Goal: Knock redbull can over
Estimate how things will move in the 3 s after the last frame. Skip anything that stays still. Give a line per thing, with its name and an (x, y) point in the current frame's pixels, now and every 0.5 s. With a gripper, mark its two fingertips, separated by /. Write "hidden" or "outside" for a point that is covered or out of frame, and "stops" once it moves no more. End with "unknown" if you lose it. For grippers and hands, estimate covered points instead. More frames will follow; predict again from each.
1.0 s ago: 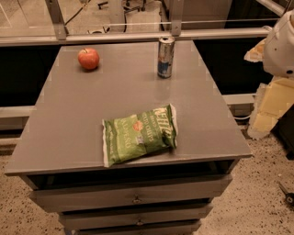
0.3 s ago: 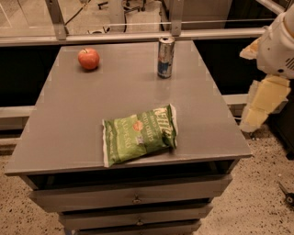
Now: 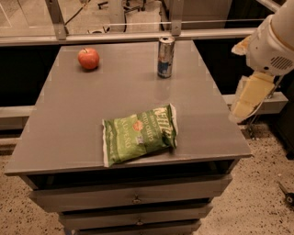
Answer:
silver and blue Red Bull can: (166, 57) (166, 57) (166, 57) (165, 57) (165, 57) (158, 61) (140, 74)
robot gripper: (234, 119)/(233, 50) (200, 93)/(209, 37) (178, 77)/(193, 29) (168, 77)/(185, 33) (159, 77)/(176, 37) (147, 76)/(164, 40) (131, 75)/(145, 40)

